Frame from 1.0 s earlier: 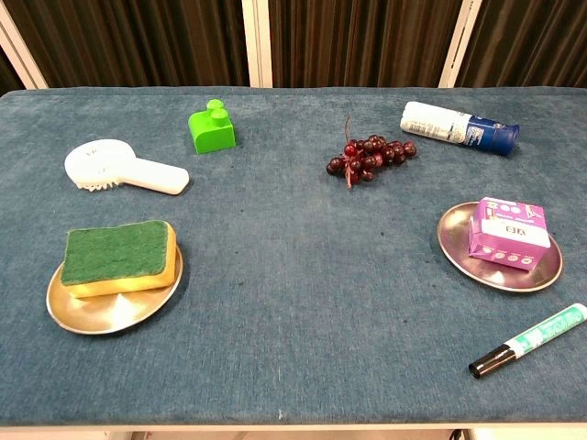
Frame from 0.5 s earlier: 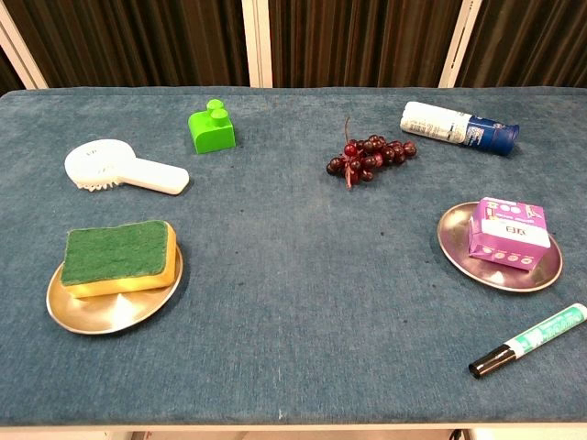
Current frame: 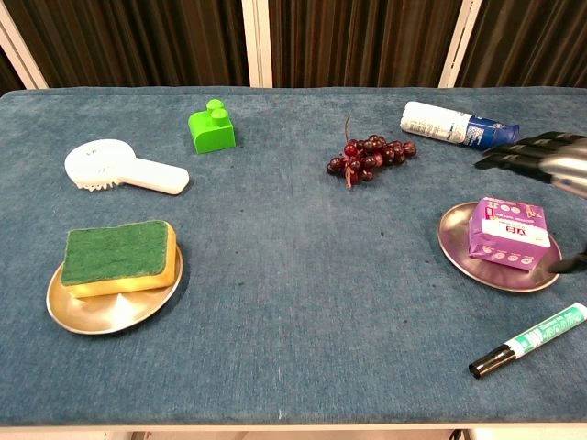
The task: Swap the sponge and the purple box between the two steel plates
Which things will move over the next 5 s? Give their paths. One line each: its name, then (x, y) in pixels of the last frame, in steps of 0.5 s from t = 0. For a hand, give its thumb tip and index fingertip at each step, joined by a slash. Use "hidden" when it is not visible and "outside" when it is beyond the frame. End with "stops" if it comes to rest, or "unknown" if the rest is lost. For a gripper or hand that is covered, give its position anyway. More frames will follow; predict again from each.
purple box: (508, 234) (519, 239) (471, 189) (350, 198) (310, 202) stops
green and yellow sponge: (119, 258) (119, 258) (119, 258) (119, 258) (119, 258) (119, 258) (119, 258) (119, 251) (279, 251) (317, 281) (317, 281)
left robot hand: outside outside outside outside outside (6, 298)/(39, 171) (112, 313)/(140, 214) (127, 279)/(131, 213) (281, 281)/(293, 203) (331, 313)/(362, 213) (304, 234)/(322, 155)
right robot hand: (550, 269)/(476, 165) (526, 266)/(487, 210) (471, 217)/(443, 154) (360, 221)/(314, 140) (375, 218)/(313, 113) outside outside outside outside outside outside

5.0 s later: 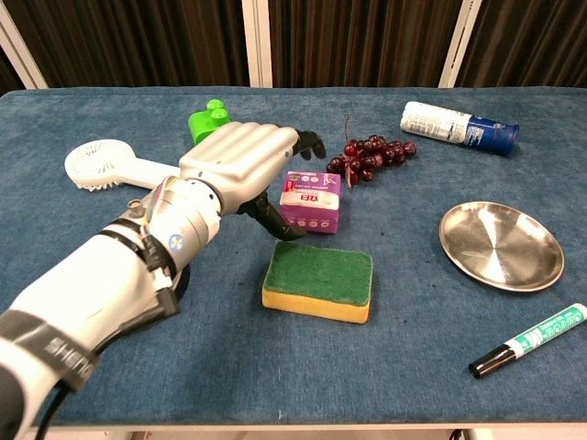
purple box: (310, 202) (310, 202) (317, 191) (230, 192) (114, 247) (122, 265) stops
green and yellow sponge: (317, 281) (317, 281) (317, 281) (317, 281) (317, 281) (317, 281) (319, 281) (326, 281) (393, 212) (483, 221) (495, 229)
left robot hand: (304, 234)/(322, 155) (296, 233)/(307, 170) (307, 214)/(306, 161) (215, 219)/(222, 159) (90, 275)/(109, 203) (71, 297)/(108, 185) outside outside outside outside outside
right robot hand: outside outside outside outside outside (548, 260)/(508, 156) (382, 325)/(317, 208) (341, 314)/(308, 239) (400, 244)/(375, 175) (492, 254)/(451, 183) (572, 232)/(535, 144)

